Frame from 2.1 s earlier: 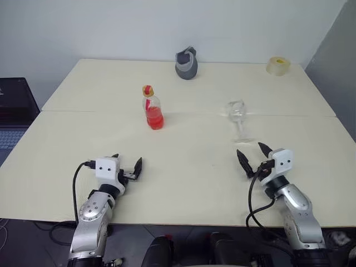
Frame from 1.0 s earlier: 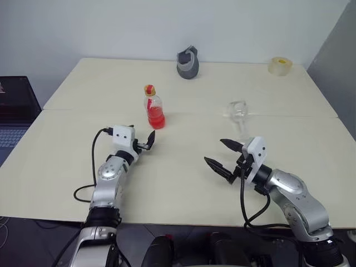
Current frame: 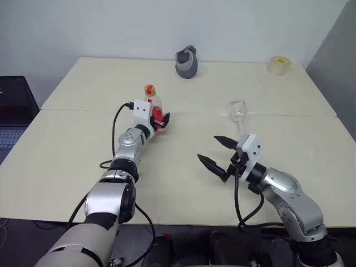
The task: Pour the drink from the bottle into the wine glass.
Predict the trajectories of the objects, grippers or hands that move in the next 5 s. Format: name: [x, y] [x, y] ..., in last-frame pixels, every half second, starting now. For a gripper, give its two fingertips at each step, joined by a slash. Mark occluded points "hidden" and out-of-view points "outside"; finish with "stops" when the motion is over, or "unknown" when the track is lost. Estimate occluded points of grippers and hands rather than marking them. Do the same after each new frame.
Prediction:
plastic bottle of red drink: [153, 110] [160, 113] [177, 133] [196, 156] [200, 161] [201, 164] [204, 165] [209, 157] [213, 154] [213, 159] [211, 160]
yellow bottle cap with red stripe: [149, 90] [156, 95] [172, 113] [200, 136] [206, 144] [208, 148] [211, 150] [214, 139] [219, 136] [219, 142] [217, 143]
left gripper: [149, 109]/[169, 113] [156, 111]/[170, 116] [178, 126]/[189, 138] [201, 150]/[208, 164] [205, 155]/[211, 169] [206, 158]/[212, 172] [208, 159]/[213, 173] [213, 150]/[219, 163] [216, 148]/[223, 161] [216, 154]/[222, 167] [214, 155]/[220, 168]
right gripper: [197, 155]/[214, 136] [200, 153]/[217, 136] [208, 153]/[226, 135] [207, 154]/[222, 134] [197, 150]/[211, 131] [203, 152]/[207, 139] [208, 155]/[210, 141] [212, 146]/[223, 127] [204, 134]/[223, 122] [207, 143]/[217, 132] [209, 151]/[213, 138]

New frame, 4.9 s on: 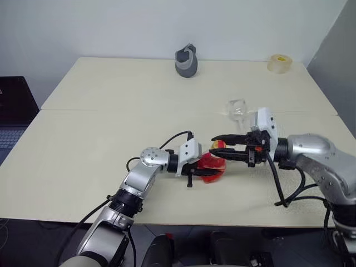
plastic bottle of red drink: [212, 164] [206, 147] [209, 151] stops
yellow bottle cap with red stripe: [219, 146] [210, 130] [214, 133] [213, 134] [214, 134] [214, 134] [213, 135] [212, 134] [213, 133] [217, 133] [217, 134]
left gripper: [215, 159]/[221, 172] [208, 142]/[215, 155] [211, 144]/[219, 157] [212, 145]/[219, 158] [212, 146]/[219, 159] [212, 146]/[219, 159] [211, 146]/[218, 159] [211, 146]/[218, 159] [211, 146]/[218, 159] [214, 146]/[221, 159] [214, 146]/[221, 159]
right gripper: [209, 151]/[211, 140] [210, 154]/[221, 130] [200, 131]/[221, 113] [219, 137]/[240, 119] [202, 140]/[221, 118] [207, 138]/[227, 120] [210, 145]/[229, 125] [199, 139]/[218, 120] [203, 134]/[211, 126] [207, 132]/[215, 125] [207, 135]/[215, 127]

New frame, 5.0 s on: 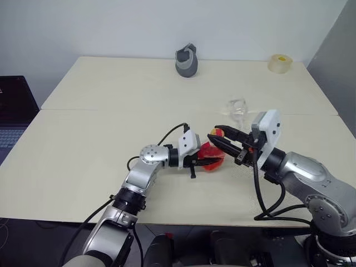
plastic bottle of red drink: [211, 152] [210, 152] [210, 151] [204, 144] [196, 136] [165, 121] [147, 113] [144, 111] [143, 112] [140, 112] [139, 112]
yellow bottle cap with red stripe: [217, 134] [211, 136] [244, 137] [262, 154] [268, 166] hidden hidden hidden hidden [273, 172] [273, 172]
left gripper: [214, 146]/[221, 159] [212, 146]/[220, 159] [212, 145]/[220, 158] [205, 138]/[214, 150] [197, 129]/[206, 141] [159, 115]/[172, 123] [141, 110]/[155, 115] [137, 112]/[160, 117] [130, 125]/[151, 130] [170, 126]/[185, 143] [177, 129]/[191, 147]
right gripper: [207, 135]/[215, 127] [201, 139]/[207, 127] [235, 139]/[242, 130] [247, 152]/[257, 141] [245, 161]/[260, 145] [202, 154]/[215, 131] [189, 152]/[201, 130] [182, 154]/[195, 131] [191, 154]/[205, 131] [232, 119]/[248, 113] [233, 119]/[244, 114]

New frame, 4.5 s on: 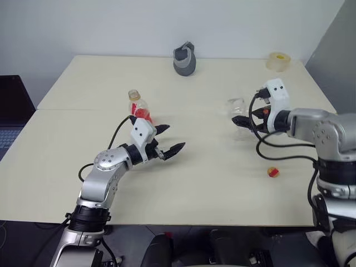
clear wine glass: [239, 118] [236, 116] [234, 114] [226, 111] [212, 109] [211, 110] [212, 122] [216, 131] [228, 137] [228, 131] [230, 133]
left gripper: [170, 126]/[185, 143] [177, 129]/[191, 147] [185, 131]/[196, 151] [184, 131]/[195, 150] [175, 128]/[187, 145] [175, 123]/[187, 141] [179, 128]/[189, 147] [181, 135]/[189, 155] [184, 144]/[190, 165] stops
right gripper: [232, 119]/[248, 113] [233, 119]/[244, 114] [235, 119]/[240, 114] [227, 119]/[230, 115] [211, 120]/[215, 118] [209, 121]/[215, 120] [210, 133]/[216, 132] [214, 142]/[220, 141] [214, 155]/[225, 150] [212, 154]/[224, 149] [210, 147]/[225, 144]

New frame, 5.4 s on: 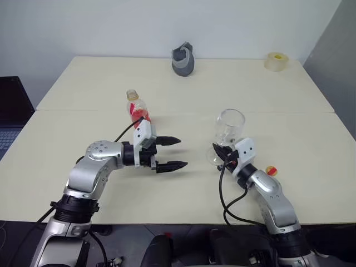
plastic bottle of red drink: [140, 111] [140, 111] [140, 111] [140, 111] [141, 112] [142, 112] [141, 111] [146, 107] [158, 96] [171, 85] [177, 84]
clear wine glass: [226, 135] [205, 122] [200, 120] stops
left gripper: [181, 141]/[188, 163] [172, 136]/[182, 157] [167, 132]/[179, 152] [163, 127]/[178, 147] [136, 125]/[157, 137] [129, 118]/[152, 124] [134, 112]/[157, 116] [141, 105]/[159, 110] [152, 93]/[168, 100] [163, 80]/[176, 90] [176, 76]/[179, 90]
right gripper: [212, 144]/[219, 145] [194, 132]/[202, 133] [195, 136]/[207, 131] [201, 145]/[217, 133] [201, 156]/[217, 137] [200, 158]/[216, 138] [201, 156]/[218, 136] [200, 151]/[218, 132] [199, 141]/[218, 122] [197, 130]/[219, 112] [195, 122]/[218, 105]

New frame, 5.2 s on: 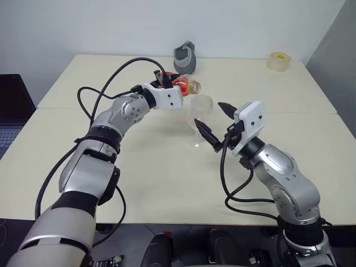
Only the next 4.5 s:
plastic bottle of red drink: [178, 85] [182, 80] [182, 79] [181, 78] [180, 76] [180, 74] [180, 72] stops
left gripper: [181, 75]/[180, 91] [185, 68]/[182, 85] [185, 68]/[182, 85] [183, 66]/[180, 83] [182, 64]/[179, 81] [181, 61]/[178, 78] stops
right gripper: [195, 118]/[217, 103] [195, 119]/[217, 103] [196, 122]/[218, 107] [196, 124]/[218, 109] [197, 126]/[219, 110] [197, 127]/[219, 111] [196, 129]/[218, 113] [196, 129]/[217, 113] stops

